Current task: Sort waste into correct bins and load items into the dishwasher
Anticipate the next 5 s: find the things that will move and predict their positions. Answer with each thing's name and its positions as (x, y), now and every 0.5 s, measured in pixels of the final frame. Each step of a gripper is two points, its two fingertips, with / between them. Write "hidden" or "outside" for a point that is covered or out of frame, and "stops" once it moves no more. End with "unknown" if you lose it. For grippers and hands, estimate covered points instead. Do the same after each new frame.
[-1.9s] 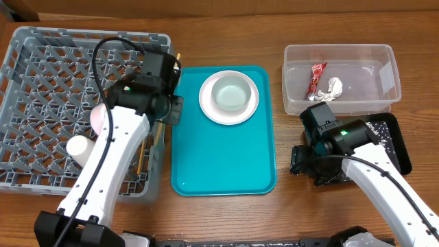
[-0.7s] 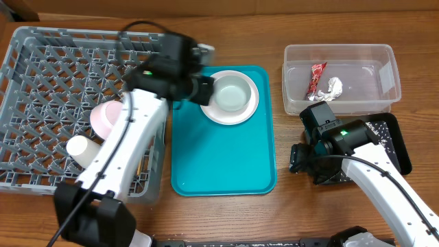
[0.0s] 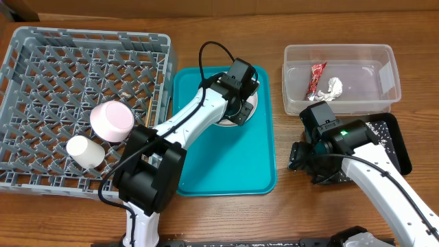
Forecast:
grey bowl: (231, 93) hidden (163, 63) (141, 62) (131, 74) (121, 86) (121, 88) hidden hidden (121, 88) (121, 88)
pale pink plate: (228, 99) (227, 99) (227, 99) (227, 99) (227, 99) (227, 99) (227, 99) (227, 99) (219, 107) (211, 114) (209, 119)
robot's left gripper: (237, 111)/(237, 111) (223, 75)/(223, 75) (172, 60)/(172, 60) (141, 58)/(141, 58) (136, 61)/(136, 61) (92, 83)/(93, 72) (84, 75)/(92, 64) (188, 79)/(217, 86) (230, 111)/(256, 125) (238, 121)/(239, 122) (232, 88)/(246, 94)
robot's right gripper: (293, 165)/(318, 172) (294, 167)/(319, 174) (294, 167)/(319, 174) (294, 167)/(319, 174) (294, 168)/(320, 175) (294, 168)/(320, 175) (295, 167)/(321, 175) (314, 138)/(344, 159) stops

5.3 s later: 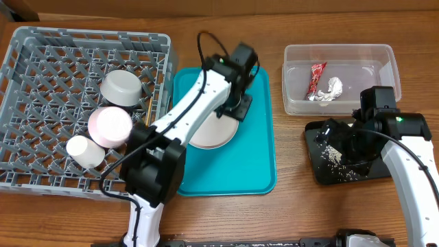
pale pink plate: (209, 121) (206, 121) (211, 103) (169, 61) (160, 84) (158, 85) stops
robot's left gripper: (227, 111)/(242, 116) (231, 136)/(235, 137) (240, 103)/(240, 103) (181, 61)/(182, 61) (165, 79)/(171, 78) (118, 83)/(147, 76) (100, 130)/(136, 117) (98, 157)/(140, 151) (99, 161)/(141, 155) stops
robot's right gripper: (315, 141)/(344, 162) (315, 142)/(344, 162) (315, 142)/(344, 162) (315, 142)/(344, 163) (315, 140)/(344, 160) (280, 107)/(310, 109) (288, 137)/(321, 138) (320, 155)/(358, 152) (320, 155)/(359, 152) (324, 132)/(362, 126) (318, 140)/(352, 138)

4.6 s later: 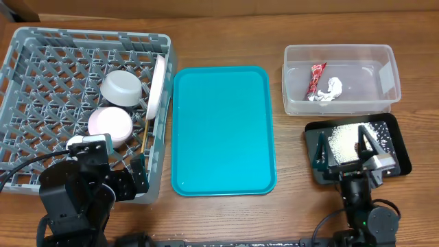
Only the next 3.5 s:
robot's left gripper: (100, 161)/(142, 156) (100, 161)/(142, 156) (100, 161)/(142, 156) (122, 148)/(163, 154) (136, 142)/(172, 148) stops
robot's right gripper: (323, 133)/(360, 127) (318, 139)/(353, 138) stops

